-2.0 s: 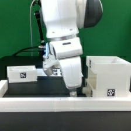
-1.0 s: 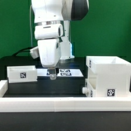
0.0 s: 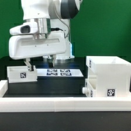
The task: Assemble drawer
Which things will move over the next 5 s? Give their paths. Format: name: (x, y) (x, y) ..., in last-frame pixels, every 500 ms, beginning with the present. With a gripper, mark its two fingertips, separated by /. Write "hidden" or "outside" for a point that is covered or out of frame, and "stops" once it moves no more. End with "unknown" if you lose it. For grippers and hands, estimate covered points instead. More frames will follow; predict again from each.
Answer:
small white drawer with knob: (22, 74) (22, 74) (22, 74) (22, 74) (22, 74) (21, 74) (21, 74) (22, 74) (31, 70) (39, 67) (45, 67)
gripper: (33, 72)/(50, 69) (31, 70)/(49, 67) (27, 68)/(45, 66) (26, 68)/(43, 67) (26, 70)/(42, 69) (26, 75)/(41, 74) (26, 75)/(41, 74) (33, 75)/(34, 75) (40, 72)/(41, 72) (55, 68)/(56, 68) (57, 66)/(58, 66)

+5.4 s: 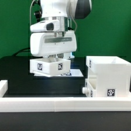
small white drawer with knob: (50, 67) (56, 67) (61, 70) (64, 72) (66, 74) (68, 76) (70, 76) (74, 76) (77, 77) (79, 77) (80, 77)
gripper: (56, 67)/(57, 67) (56, 68)/(57, 67) (59, 69)/(59, 69) (59, 70)/(60, 70) (65, 73)/(65, 72) (63, 74)/(63, 74) (65, 74)/(65, 74) (67, 74)/(67, 74) (69, 75)/(69, 75) (71, 75)/(71, 75) (72, 75)/(72, 75)

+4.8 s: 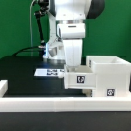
small white drawer with knob: (79, 77) (80, 77) (83, 77) (87, 77) (87, 77) (87, 77) (87, 77) (87, 77) (87, 77) (87, 77) (90, 77)
gripper: (71, 75)/(71, 75) (72, 75)/(72, 75) (75, 75)/(75, 75) (78, 75)/(78, 75) (79, 72)/(78, 68) (72, 61)/(70, 58) (62, 64)/(61, 60) (52, 77)/(51, 72) (62, 82)/(61, 76) (63, 82)/(63, 76) (73, 80)/(70, 75)

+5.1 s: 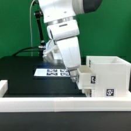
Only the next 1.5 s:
small white drawer with knob: (91, 77) (94, 77) (100, 77) (102, 77)
gripper: (74, 80)/(71, 75) (75, 81)/(72, 76) (84, 81)/(79, 76) (87, 81)/(82, 75)

